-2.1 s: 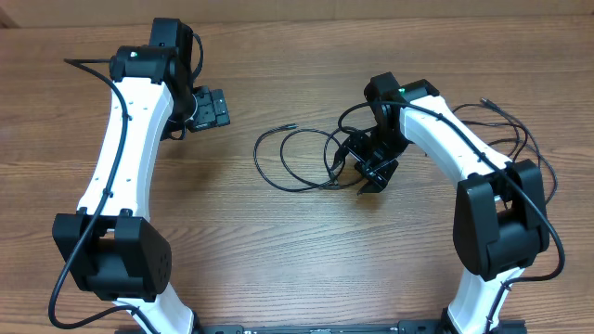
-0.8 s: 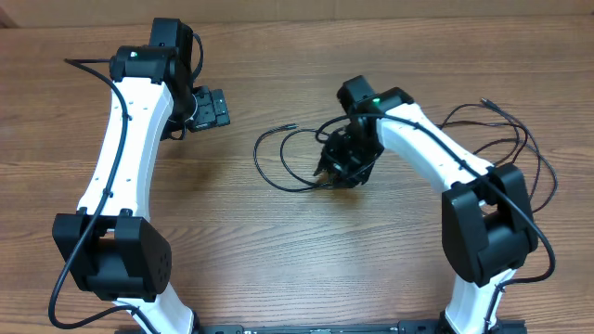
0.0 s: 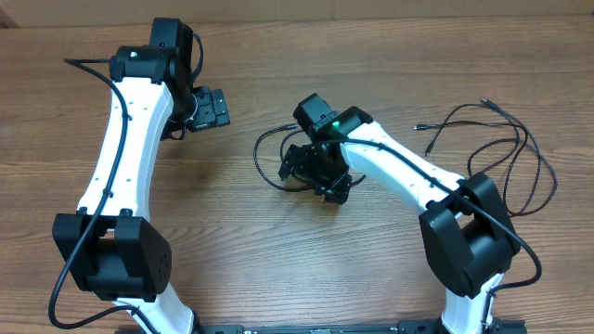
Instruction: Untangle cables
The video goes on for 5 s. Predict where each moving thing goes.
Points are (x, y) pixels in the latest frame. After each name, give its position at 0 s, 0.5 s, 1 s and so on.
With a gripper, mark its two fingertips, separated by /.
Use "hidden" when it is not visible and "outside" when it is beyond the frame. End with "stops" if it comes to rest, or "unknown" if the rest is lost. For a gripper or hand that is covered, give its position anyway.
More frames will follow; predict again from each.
black coiled cable: (308, 160) (308, 160) (308, 160) (308, 160) (308, 160) (308, 160) (307, 159) (306, 160) (311, 165) (316, 128) (313, 129)
robot's right gripper: (284, 181)/(323, 198) (280, 183)/(320, 201) (311, 171)/(343, 200) (323, 171)/(348, 203) (332, 181)/(337, 187) (331, 178)/(337, 185) (321, 180)/(324, 184) (325, 188)/(325, 188) (335, 158)/(335, 158) (319, 101)/(319, 101) (311, 95)/(311, 95)

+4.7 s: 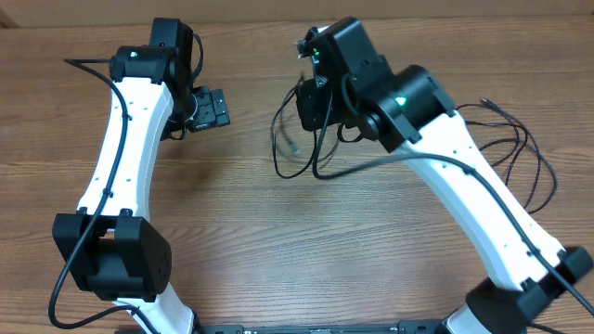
black coiled cable: (313, 128) (314, 130) (326, 127) (334, 131) (343, 135) (334, 140) stops
robot's right gripper: (302, 102)/(302, 102) (324, 87)/(324, 87) (330, 88)/(330, 88) (347, 94)/(347, 94) (364, 124)/(365, 124) (348, 154)/(363, 159) (336, 167)/(376, 166) (318, 184)/(319, 183) (289, 185)/(290, 185) (289, 180)/(289, 180) (296, 163)/(296, 163)

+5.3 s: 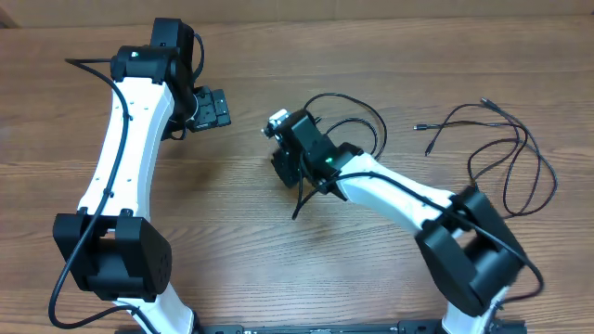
black coiled cable: (336, 139) (336, 139) (336, 139) (336, 139) (337, 140) (337, 142) (336, 145) (345, 120) (397, 102) (441, 134) (404, 162)
robot's right gripper: (278, 159)/(287, 152) (277, 160)/(306, 135) (298, 157)/(323, 139) (297, 176)/(317, 160) (300, 174)/(313, 165) (303, 172)/(309, 168) (307, 173)/(307, 173) (307, 113)/(307, 113) (428, 72)/(428, 72) (456, 92)/(456, 92) (421, 94)/(465, 102)

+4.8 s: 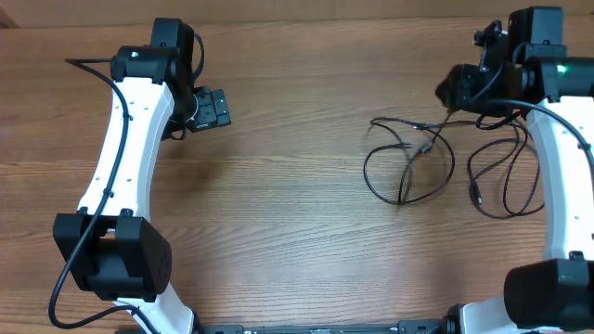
black coiled cable: (409, 161) (396, 165) (391, 167) stops
robot's left gripper: (174, 134)/(221, 122) (174, 134)/(221, 122) (174, 134)/(221, 122) (174, 134)/(221, 122) (174, 134)/(221, 122) (174, 134)/(221, 122) (177, 134)/(224, 123) (176, 128)/(229, 118) (188, 66)/(238, 55) (197, 65)/(245, 61) (192, 124)/(236, 122)
robot's right gripper: (436, 93)/(463, 98) (395, 96)/(432, 105) (338, 112)/(375, 120) (309, 152)/(346, 155) (328, 147)/(366, 149) (339, 135)/(377, 139) stops

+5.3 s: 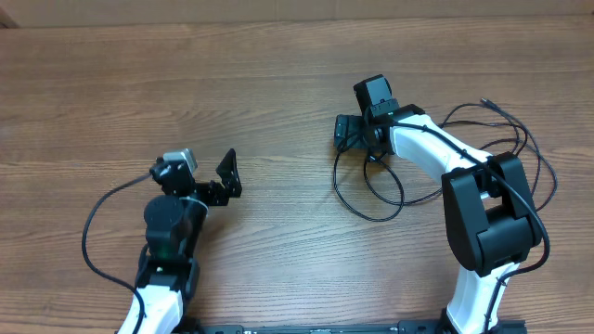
robot's left gripper: (190, 154)/(232, 151) (190, 187)/(231, 184) (178, 201)/(220, 196) (171, 197)/(217, 195) stops
robot's right gripper: (339, 135)/(378, 139) (339, 135)/(378, 139) (339, 135)/(378, 139) (339, 135)/(378, 139) (339, 135)/(378, 139) (339, 135)/(378, 139) (339, 134)/(377, 138) (339, 96)/(383, 100) (379, 79)/(431, 79) (434, 140)/(489, 140) (455, 178)/(504, 180)

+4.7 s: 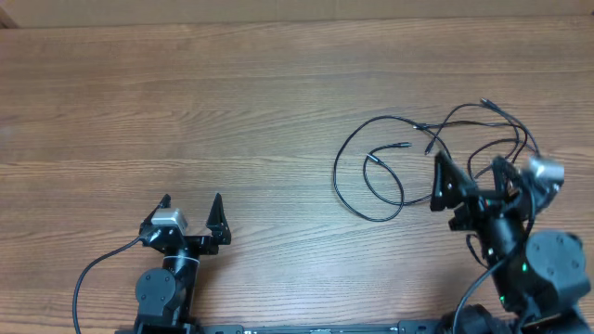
robot's right gripper: (440, 158)/(492, 160) (467, 186)/(516, 185) (501, 194)/(551, 179) (477, 197)/(523, 181) (430, 182)/(473, 185) (416, 190)/(464, 184) stops

